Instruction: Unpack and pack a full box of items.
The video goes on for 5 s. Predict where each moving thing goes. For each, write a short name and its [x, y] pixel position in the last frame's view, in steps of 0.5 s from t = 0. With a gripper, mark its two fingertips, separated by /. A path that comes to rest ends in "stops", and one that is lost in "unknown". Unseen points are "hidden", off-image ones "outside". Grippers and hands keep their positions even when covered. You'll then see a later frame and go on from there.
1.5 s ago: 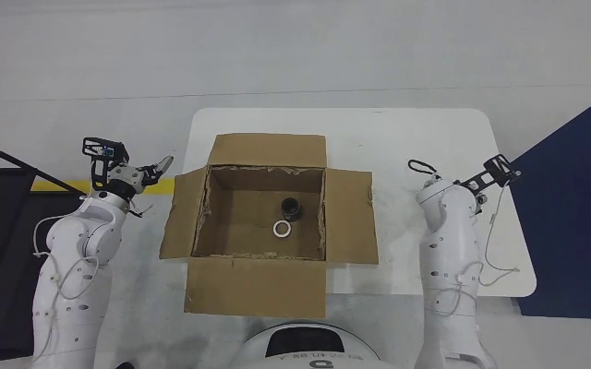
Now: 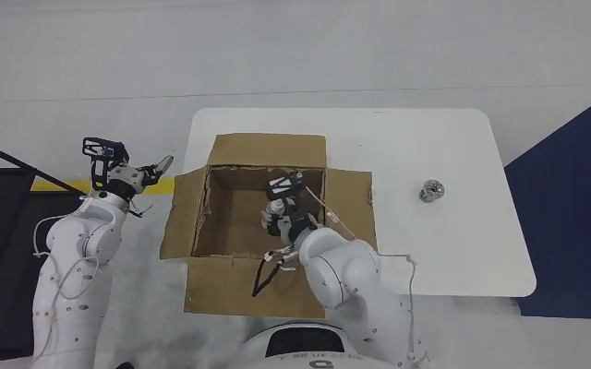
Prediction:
small white-capped bottle: [276, 212] hidden hidden [263, 232] stops
clear jar with silvery top: [431, 191] [431, 191] [431, 191] [431, 191] [431, 191] [431, 191] [431, 191] [430, 189] [402, 176] [337, 177] [310, 184]
robot's right gripper: [266, 209]/[279, 204] [258, 223]/[270, 217] [252, 229]/[274, 217] [249, 213]/[294, 194] [407, 158]/[430, 174] [431, 173]/[459, 204] [423, 168]/[455, 202] [429, 181]/[443, 195] [410, 157]/[424, 171] [321, 170]/[339, 175] [301, 180]/[320, 182]

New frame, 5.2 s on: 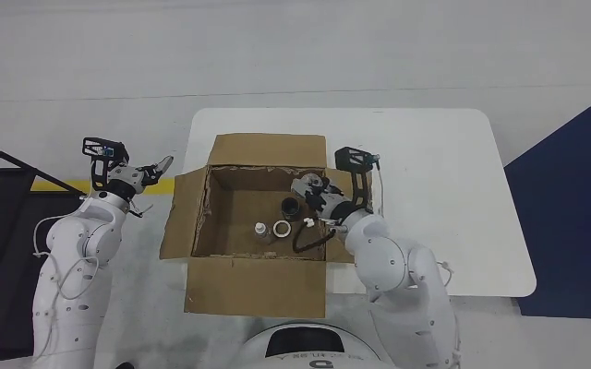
clear jar with silvery top: [309, 184] [254, 200] hidden hidden [274, 223] stops
robot's left gripper: [119, 146]/[173, 158] [119, 146]/[173, 158] [119, 146]/[173, 158] [119, 146]/[173, 158] [119, 146]/[173, 158] [119, 146]/[173, 158] [119, 146]/[173, 158] [119, 146]/[173, 158] [119, 146]/[173, 158] [116, 159]/[170, 177] [127, 177]/[174, 198]
robot's right gripper: [297, 181]/[317, 183] [231, 200]/[252, 194] [246, 200]/[265, 195] [235, 199]/[282, 191] [269, 157]/[320, 168] [375, 165]/[393, 194] [382, 171]/[369, 196] [350, 159]/[336, 174] [265, 166]/[287, 188] [243, 171]/[281, 189] [236, 168]/[276, 188]

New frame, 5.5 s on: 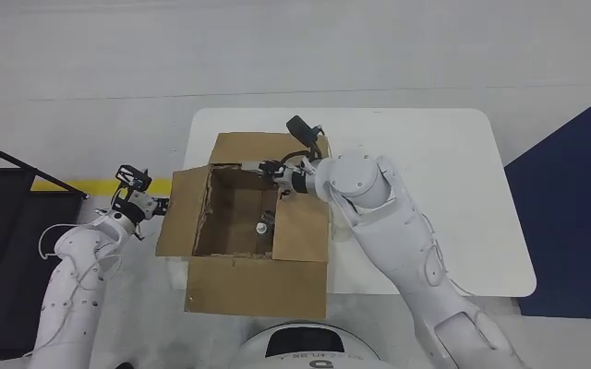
brown cardboard box: [263, 216] [271, 217] [278, 218] [278, 218] [278, 218] [278, 218] [278, 221] stops
small white-capped bottle: [264, 232] [272, 233] [278, 233] stops
clear jar with silvery top: [275, 222] [282, 224] [288, 225] stops
robot's left gripper: [144, 171]/[187, 196] [138, 148]/[189, 184] [187, 155]/[227, 197] [197, 152]/[236, 195] [197, 152]/[236, 195] [195, 151]/[235, 193] [152, 135]/[202, 167] [161, 140]/[207, 175] [185, 152]/[224, 193] [192, 152]/[230, 193] [197, 149]/[234, 191]
robot's right gripper: [240, 164]/[281, 186] [262, 157]/[298, 182] [296, 162]/[324, 188] [297, 170]/[325, 194] [345, 126]/[347, 163] [347, 114]/[345, 154] [355, 106]/[332, 145] [334, 136]/[328, 173] [325, 157]/[328, 187] [351, 173]/[353, 204] [337, 191]/[351, 222]

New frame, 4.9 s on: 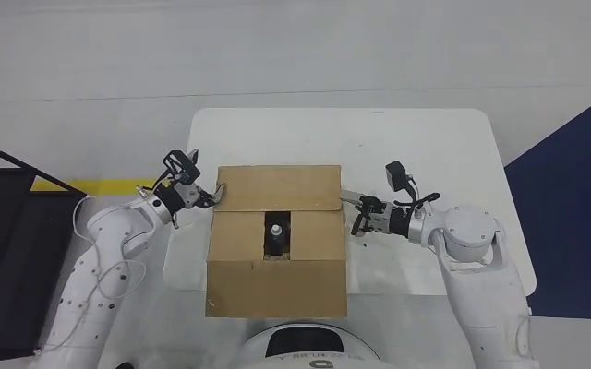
brown cardboard box: [278, 223] [278, 223] [272, 220] [271, 217] [267, 211] [267, 202] [267, 201] [267, 201] [266, 195] stops
small white-capped bottle: [278, 233] [278, 233] [272, 230] [270, 227] [268, 221] [266, 217] [266, 216] stops
robot's left gripper: [196, 150]/[233, 192] [194, 147]/[232, 187] [136, 130]/[187, 160] [172, 153]/[212, 189] [178, 128]/[219, 162] [193, 109]/[233, 145] [158, 125]/[201, 157] [169, 149]/[208, 184] [181, 139]/[222, 173] [168, 125]/[212, 156] [161, 154]/[203, 181]
robot's right gripper: [337, 191]/[351, 222] [336, 186]/[345, 217] [324, 170]/[336, 203] [320, 160]/[332, 195] [326, 136]/[332, 176] [342, 123]/[342, 165] [374, 126]/[365, 165] [337, 134]/[341, 172] [339, 122]/[332, 160] [349, 116]/[339, 153] [342, 121]/[336, 158]

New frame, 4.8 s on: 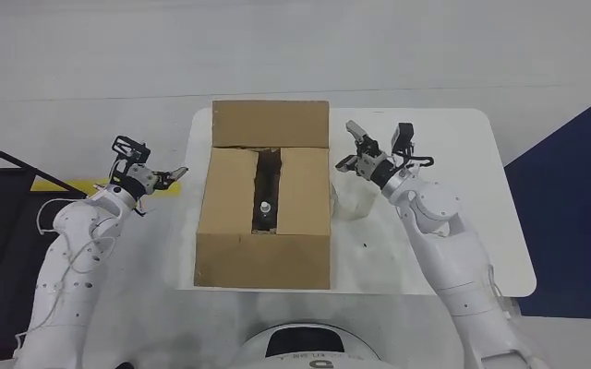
brown cardboard box: [266, 194] [264, 194] [272, 189] [283, 183] [294, 177] [300, 178] [303, 179] [302, 177] [300, 175] stops
small white-capped bottle: [267, 211] [265, 211] [270, 207] [283, 200] [296, 192] [300, 194] [303, 196] hidden hidden hidden hidden
robot's left gripper: [142, 144]/[188, 169] [181, 151]/[217, 175] [202, 139]/[231, 162] [208, 122]/[242, 150] [199, 122]/[238, 152] [216, 147]/[247, 185] [213, 149]/[245, 188] [204, 148]/[240, 183] [205, 148]/[240, 184] [200, 146]/[235, 181] [180, 131]/[220, 163]
robot's right gripper: [348, 119]/[340, 156] [334, 125]/[330, 162] [339, 125]/[333, 162] [371, 110]/[358, 147] [404, 116]/[383, 153] [382, 123]/[367, 160] [401, 120]/[379, 156] [372, 189]/[377, 228] [396, 185]/[368, 232] [391, 147]/[352, 193] [374, 131]/[349, 173]

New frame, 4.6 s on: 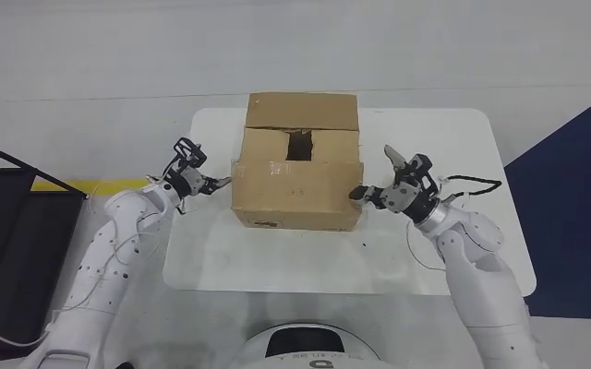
robot's left gripper: [197, 145]/[233, 180] [178, 129]/[216, 164] [211, 145]/[244, 187] [216, 144]/[248, 186] [214, 146]/[246, 188] [211, 146]/[244, 187] [212, 147]/[244, 188] [179, 127]/[219, 164] [201, 121]/[241, 157] [208, 125]/[245, 160] [214, 127]/[250, 162]
robot's right gripper: [387, 143]/[350, 188] [372, 130]/[348, 172] [377, 135]/[347, 177] [423, 113]/[376, 149] [414, 91]/[383, 123] [402, 83]/[362, 111] [382, 89]/[344, 120] [376, 108]/[343, 139] [355, 124]/[337, 159] [352, 125]/[343, 160] [353, 124]/[344, 159]

